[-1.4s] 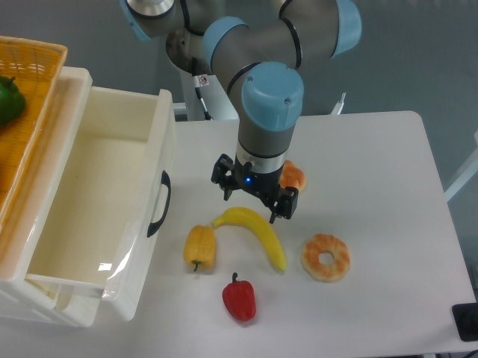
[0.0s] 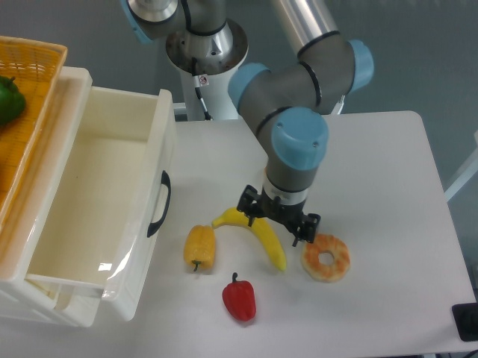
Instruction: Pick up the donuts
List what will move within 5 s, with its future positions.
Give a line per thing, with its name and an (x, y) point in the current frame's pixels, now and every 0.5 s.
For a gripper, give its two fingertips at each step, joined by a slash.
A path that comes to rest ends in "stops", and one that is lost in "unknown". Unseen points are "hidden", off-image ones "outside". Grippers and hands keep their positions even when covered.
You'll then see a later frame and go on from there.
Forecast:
gripper: (291, 242)/(251, 223) (317, 248)/(277, 232) (341, 259)/(300, 245) (365, 260)/(324, 249) (364, 258)/(324, 247) (361, 259)/(322, 248) (359, 261)/(320, 250) (358, 262)/(322, 251) (364, 264)/(327, 253) (363, 264)/(326, 254) (356, 263)/(332, 257)

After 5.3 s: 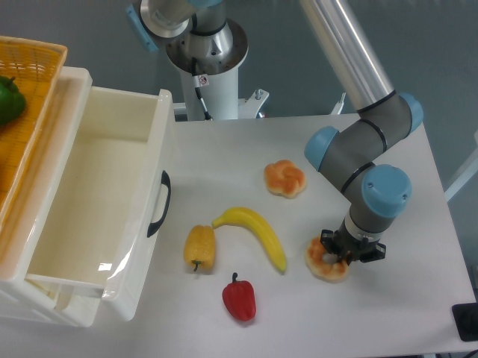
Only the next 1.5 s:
glazed ring donut: (329, 258) (308, 238) (288, 217) (277, 206)
gripper: (345, 261)/(341, 260) (337, 259)/(333, 258) (315, 227)/(311, 225) (280, 209)/(276, 206)

